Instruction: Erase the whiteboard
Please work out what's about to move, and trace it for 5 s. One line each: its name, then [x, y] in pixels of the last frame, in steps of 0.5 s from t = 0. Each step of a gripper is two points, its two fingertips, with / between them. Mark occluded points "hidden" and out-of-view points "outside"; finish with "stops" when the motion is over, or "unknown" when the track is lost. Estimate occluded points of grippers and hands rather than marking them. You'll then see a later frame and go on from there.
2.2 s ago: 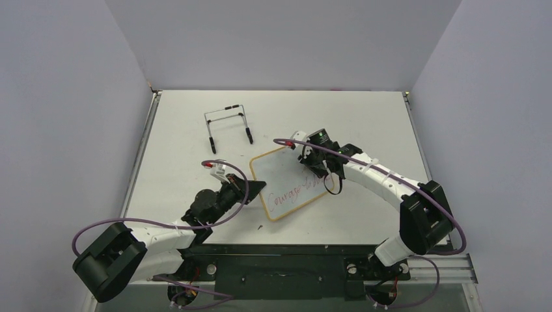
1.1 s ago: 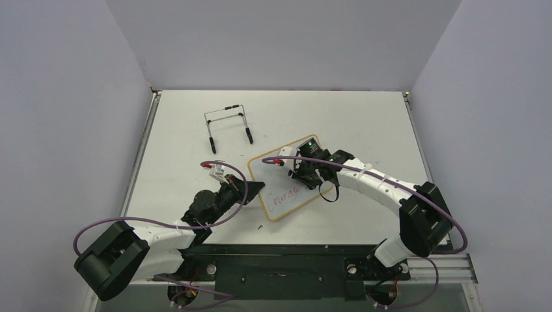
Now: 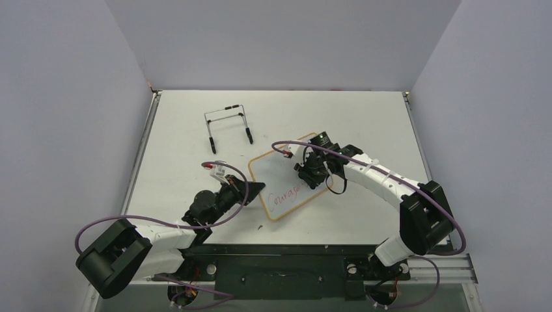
blue eraser: [306, 176] [306, 176] [306, 177] [305, 178] [304, 178] [323, 166] [309, 168] [318, 163] [321, 162] [323, 161] [323, 153]
robot's right gripper: [308, 180]/[311, 176] [308, 180]/[311, 176] [314, 175]/[317, 171] [320, 169]/[323, 166] [305, 181]/[307, 177] [323, 167]/[327, 165] [306, 173]/[309, 170] [319, 165]/[322, 162] [326, 157]/[329, 155] [322, 165]/[326, 163] [323, 149]/[327, 147]

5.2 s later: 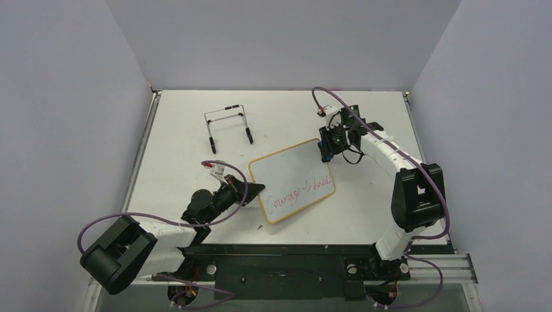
blue eraser: [323, 151] [329, 178] [315, 187] [285, 199] hidden hidden hidden hidden hidden hidden hidden
robot's right gripper: [323, 152]/[327, 150] [327, 180]/[330, 178] [314, 189]/[316, 186] [286, 200]/[286, 195] [281, 198]/[281, 193] [284, 216]/[282, 211] [280, 195]/[280, 189] [281, 209]/[280, 204] [280, 211]/[279, 206] [284, 206]/[283, 201] [287, 201]/[286, 196]

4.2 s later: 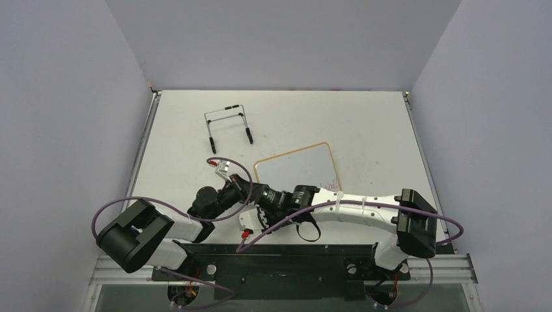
robot's right gripper: [279, 217]/[277, 212] [287, 215]/[285, 210] [286, 192]/[286, 187] [282, 201]/[281, 196] [286, 215]/[284, 210] [291, 192]/[291, 187] [292, 199]/[291, 193] [292, 208]/[290, 203] [296, 195]/[295, 190] [296, 200]/[295, 195] [297, 202]/[295, 197]

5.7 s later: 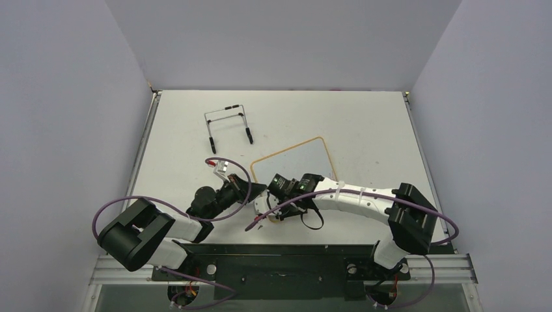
blue eraser: [291, 212] [291, 211] [295, 208] [300, 195] [302, 197] [304, 201] [304, 199] stops
robot's right gripper: [297, 207]/[296, 202] [299, 206]/[298, 201] [300, 206]/[300, 201] [304, 195]/[304, 190] [300, 202]/[299, 197] [310, 197]/[310, 192] [304, 201]/[304, 196] [306, 208]/[305, 203] [308, 195]/[308, 190] [311, 197]/[311, 192] [307, 202]/[307, 197]

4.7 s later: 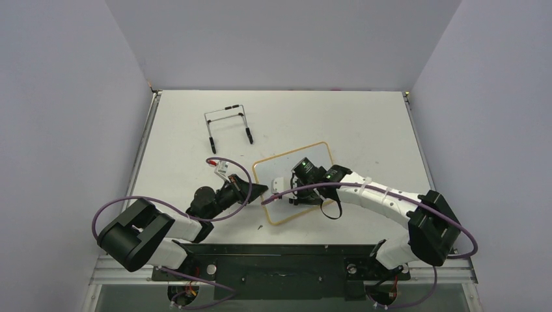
yellow-framed whiteboard: [296, 183] [297, 184] [292, 177] [287, 169] [284, 163] [283, 164] [284, 166] [288, 170] [290, 170] [295, 169] [299, 170]
blue eraser: [304, 200] [314, 184] [308, 181] [301, 178] [297, 174] [285, 181] [285, 180] [300, 170] [309, 168] [324, 160] [324, 162]
robot's left gripper: [267, 186]/[267, 186] [267, 186]/[268, 186] [264, 184]/[265, 184] [260, 180]/[261, 180] [257, 174]/[257, 174] [258, 175]/[258, 175] [257, 175]/[258, 175] [261, 179]/[262, 179] [262, 182]/[264, 182] [270, 183]/[271, 184] [274, 184]/[275, 185]
robot's right gripper: [308, 199]/[307, 194] [314, 184]/[315, 179] [301, 212]/[301, 207] [298, 195]/[299, 191] [295, 179]/[297, 175] [278, 195]/[278, 191] [276, 194]/[277, 189] [299, 174]/[301, 169] [306, 172]/[308, 168] [325, 163]/[327, 159] [325, 165]/[327, 161]

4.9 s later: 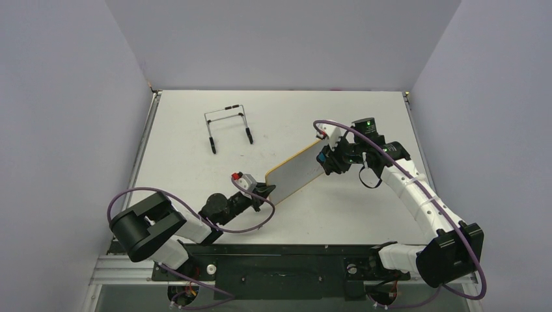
yellow-framed whiteboard: [298, 171] [300, 167] [302, 164] [301, 162] [299, 162] [297, 162] [295, 162] [292, 163] [290, 165] [287, 164] [284, 164]
blue eraser: [324, 161] [320, 167] [315, 172] hidden hidden hidden hidden [299, 179] stops
robot's right gripper: [325, 165]/[327, 161] [324, 165]/[327, 161] [323, 167]/[325, 162] [300, 183]/[301, 178] [288, 182]/[289, 177] [282, 180]/[283, 175] [288, 179]/[289, 174] [312, 171]/[315, 167] [295, 188]/[297, 183] [304, 179]/[306, 176] [298, 181]/[301, 178]

